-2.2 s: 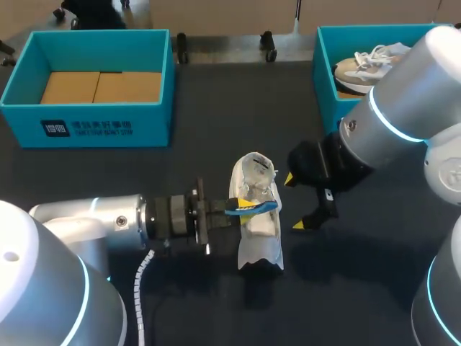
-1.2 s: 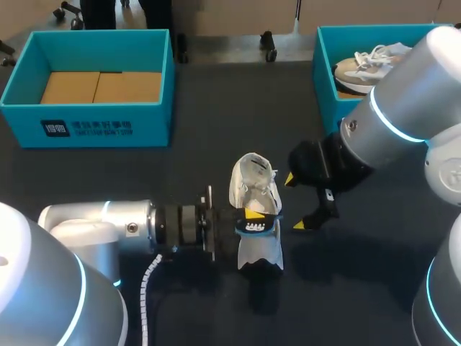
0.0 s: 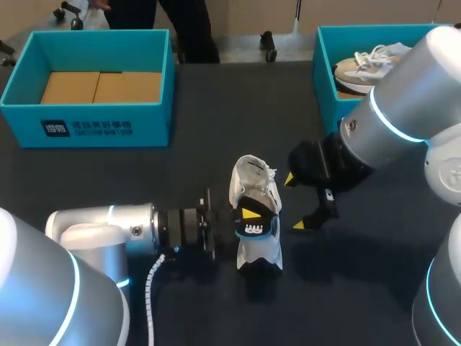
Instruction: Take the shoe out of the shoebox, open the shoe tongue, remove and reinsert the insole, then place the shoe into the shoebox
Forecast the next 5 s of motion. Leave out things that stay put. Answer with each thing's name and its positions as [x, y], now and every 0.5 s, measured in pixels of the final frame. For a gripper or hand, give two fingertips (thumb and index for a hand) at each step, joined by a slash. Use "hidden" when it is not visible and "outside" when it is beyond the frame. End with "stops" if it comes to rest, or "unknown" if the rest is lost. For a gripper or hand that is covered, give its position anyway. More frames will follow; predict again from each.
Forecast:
black and blue insole: [255, 217] [256, 212] [259, 212] [261, 212] [262, 213] [261, 209] [263, 210] [261, 209] stops
hand on the left: [107, 3]/[109, 9] [149, 1]/[150, 4] [154, 5]/[157, 9] [158, 10]/[162, 15] [155, 13]/[158, 19] [148, 14]/[152, 21] [130, 21]/[133, 27] [112, 24]/[114, 29] stops
robot's left gripper: [260, 218]/[260, 220] [261, 212]/[261, 214] [261, 202]/[263, 214] [259, 208]/[259, 213] [259, 212]/[260, 215] [258, 209]/[258, 211] [260, 200]/[260, 212] [260, 212]/[259, 214] [257, 210]/[256, 212] [261, 203]/[260, 216] [261, 213]/[261, 216]

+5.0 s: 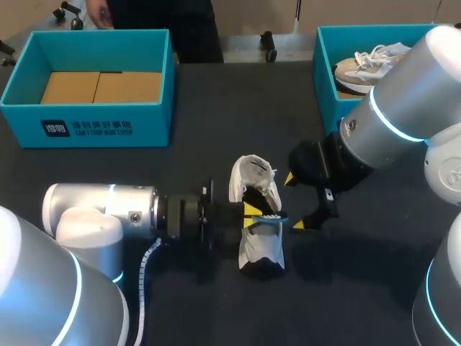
hand on the left: [109, 24]/[112, 30] [110, 22]/[110, 28] [134, 11]/[131, 18] [107, 17]/[105, 24] [113, 22]/[116, 28] stops
hand on the right: outside outside [216, 5]/[220, 16] [215, 8]/[221, 18] [205, 5]/[210, 14] [201, 6]/[206, 16] stops
robot's left gripper: [261, 213]/[261, 216] [259, 215]/[259, 217] [262, 207]/[260, 218] [260, 218]/[260, 220] [259, 215]/[258, 216] [261, 208]/[258, 222] [258, 219]/[257, 220] [254, 219]/[253, 221] [254, 207]/[250, 223] [250, 208]/[247, 219] [244, 201]/[239, 216]

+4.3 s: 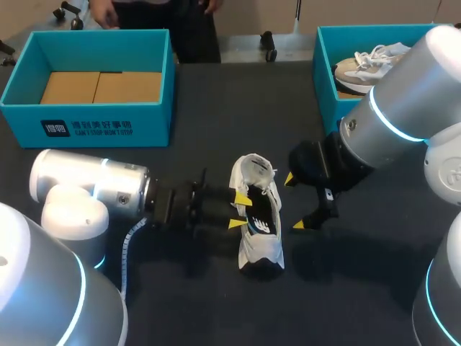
hand on the right: [200, 4]/[205, 13] [200, 4]/[205, 13] [200, 4]/[205, 13] [200, 4]/[205, 13] [199, 4]/[204, 13] [199, 4]/[204, 13] [200, 4]/[205, 13] [208, 3]/[213, 13] [225, 3]/[229, 12] [242, 3]/[246, 11] outside
robot's left gripper: [251, 204]/[248, 219] [248, 208]/[245, 219] [234, 188]/[226, 205] [226, 164]/[201, 197] [227, 160]/[197, 190] [229, 160]/[197, 188] [224, 156]/[189, 179] [224, 159]/[211, 166] [234, 179]/[233, 179] [240, 192]/[240, 192] [253, 206]/[253, 206]
robot's right gripper: [298, 226]/[290, 188] [298, 226]/[290, 188] [298, 226]/[290, 188] [301, 227]/[293, 189] [318, 203]/[311, 167] [343, 180]/[333, 144] [362, 165]/[351, 128] [364, 167]/[353, 129] stops

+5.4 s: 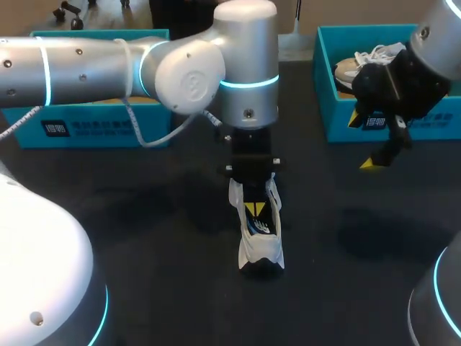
hand on the right: outside [215, 2]/[217, 8] [220, 3]/[222, 9] [245, 8]/[246, 15] [259, 12]/[259, 19] [256, 14]/[255, 21] [256, 14]/[255, 21] [256, 12]/[257, 20] [254, 9]/[258, 17] stops
robot's left gripper: [256, 212]/[255, 212] [252, 221]/[252, 221] [258, 223]/[257, 223] [258, 232]/[257, 232] [263, 240]/[262, 240] [259, 242]/[258, 242] [262, 247]/[261, 247] [258, 233]/[257, 233] [255, 230]/[255, 230] [260, 217]/[259, 217] [259, 207]/[256, 207]

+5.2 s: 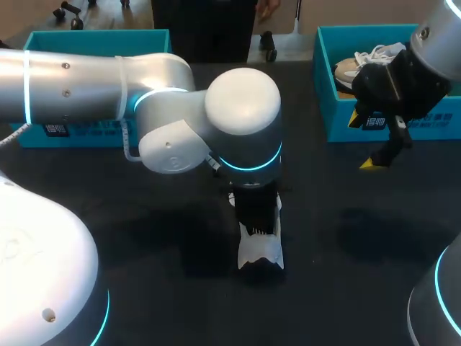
robot's left gripper: [264, 206]/[250, 207] [274, 205]/[236, 207] [274, 198]/[235, 199] [272, 181]/[234, 181] [267, 162]/[241, 162] [258, 174]/[249, 173] [259, 181]/[249, 180] [257, 181]/[247, 180] [257, 191]/[248, 190] [257, 200]/[247, 199] [260, 207]/[250, 207]

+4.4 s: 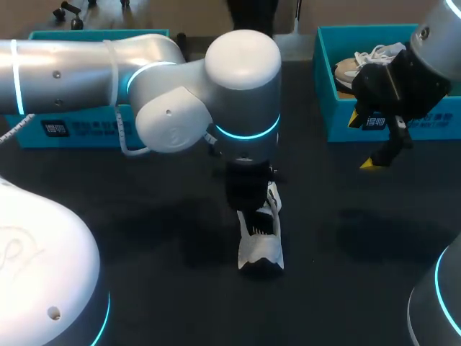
white sneaker: [256, 213] [256, 213] [256, 213] [256, 213] [256, 213] [256, 213] [256, 213] [256, 213] [256, 213] [253, 211] [246, 197]
robot's left gripper: [256, 202]/[246, 201] [259, 203]/[249, 203] [259, 191]/[238, 196] [264, 188]/[224, 198] [257, 188]/[221, 206] [253, 199]/[230, 231] [258, 210]/[254, 250] [256, 226]/[256, 262] [260, 239]/[263, 269] [263, 259]/[264, 267] [258, 258]/[258, 264]

